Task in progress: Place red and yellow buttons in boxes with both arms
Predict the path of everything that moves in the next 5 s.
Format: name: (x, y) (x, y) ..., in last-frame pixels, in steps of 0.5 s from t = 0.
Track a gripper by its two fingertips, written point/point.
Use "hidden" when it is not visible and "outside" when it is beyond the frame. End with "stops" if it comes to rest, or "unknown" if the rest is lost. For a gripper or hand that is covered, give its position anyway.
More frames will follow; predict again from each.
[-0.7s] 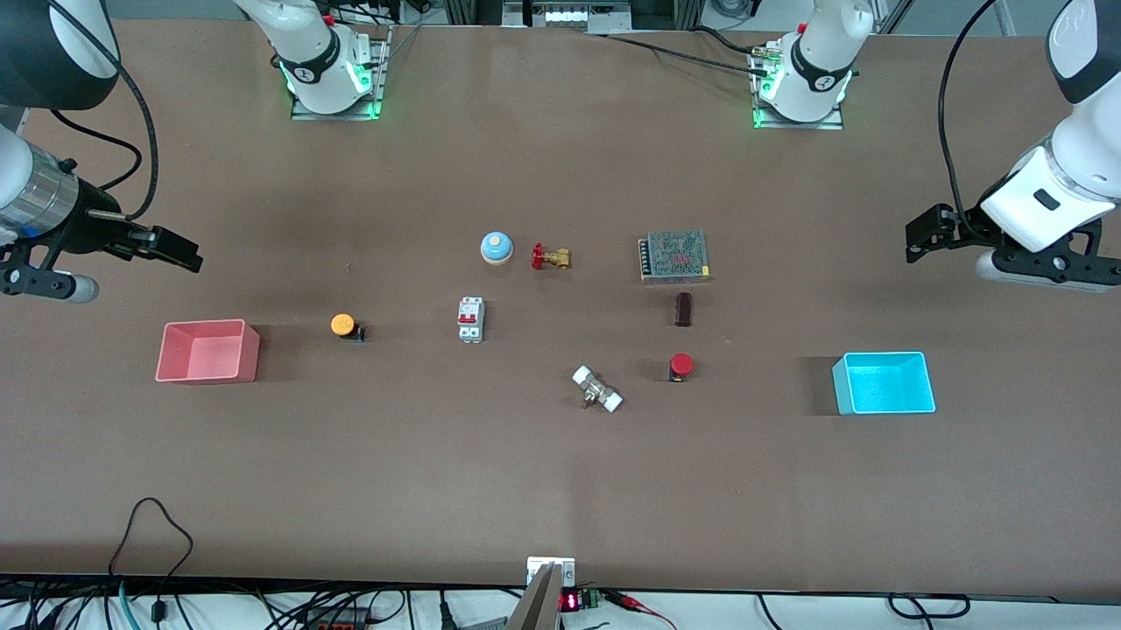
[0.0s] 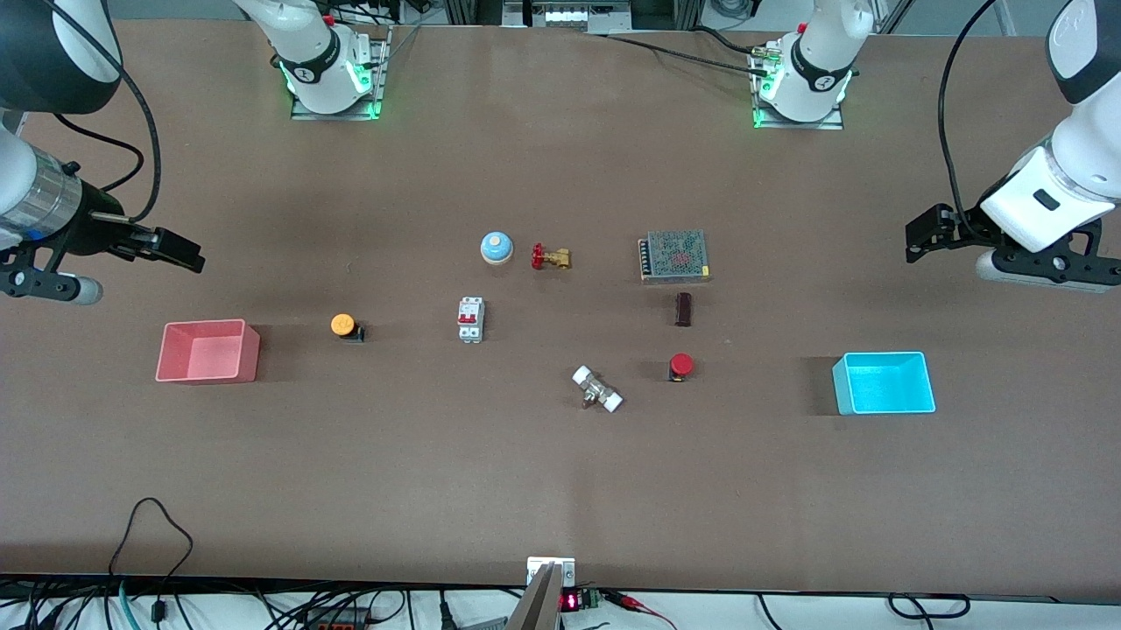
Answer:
yellow push button: (347, 327) (347, 327) (347, 327) (347, 327) (347, 327) (347, 327) (347, 327) (347, 327) (342, 328) (312, 328) (223, 325)
red push button: (680, 367) (680, 367) (680, 367) hidden hidden hidden hidden (851, 378) (892, 378) (884, 378) (881, 380)
robot's left gripper: (909, 258)/(978, 266) (818, 277)/(876, 289) (701, 344)/(754, 350) (660, 372)/(709, 375) (653, 371)/(699, 374) (667, 373)/(685, 374) (718, 379)/(738, 378) (860, 381)/(882, 380) (898, 384)/(918, 384) (874, 384)/(893, 384) (862, 384)/(900, 384)
robot's right gripper: (137, 256)/(198, 266) (182, 284)/(241, 287) (246, 303)/(299, 305) (289, 325)/(339, 326) (310, 334)/(358, 335) (317, 335)/(364, 336) (321, 330)/(367, 329) (330, 329)/(365, 328) (338, 329)/(358, 329) (310, 341)/(331, 342) (211, 329)/(236, 327)

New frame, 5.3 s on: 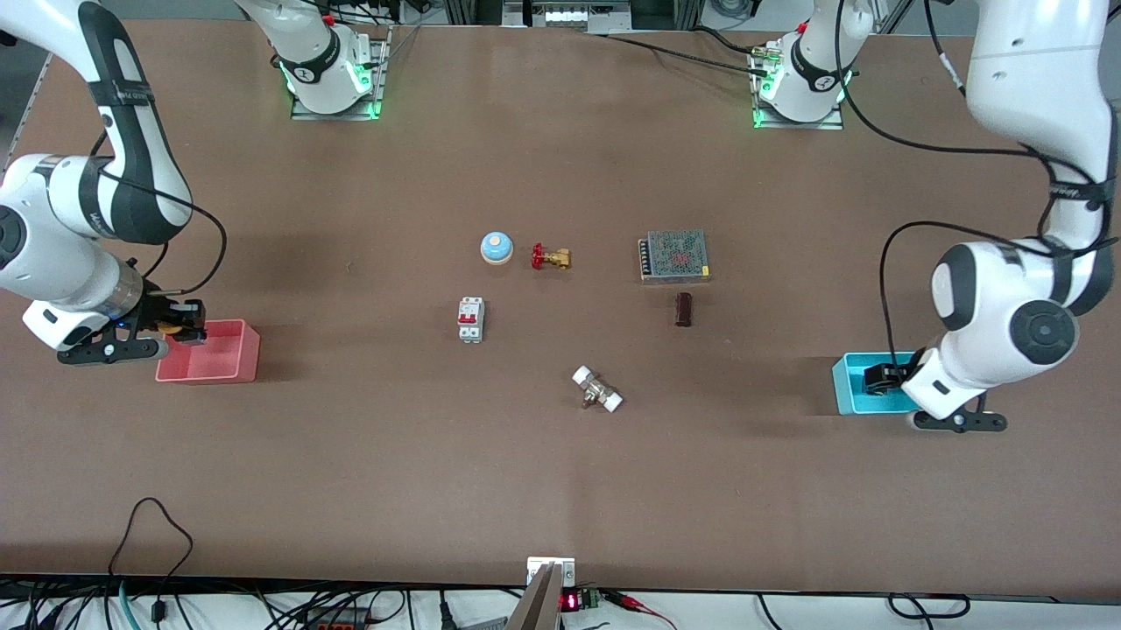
yellow push button: (177, 324) (193, 343) (205, 347) stops
robot's left gripper: (872, 384)/(924, 385) (894, 346)/(959, 352) (904, 326)/(974, 335) (911, 272)/(979, 284) (903, 258)/(971, 264) (916, 263)/(985, 267) (910, 246)/(979, 251) stops
robot's right gripper: (175, 329)/(199, 328) (192, 347)/(215, 345) (203, 349)/(224, 347) (193, 352)/(226, 350) (174, 354)/(224, 350) (158, 313)/(215, 310) (199, 263)/(261, 268) (173, 257)/(237, 264) (161, 257)/(225, 265) stops

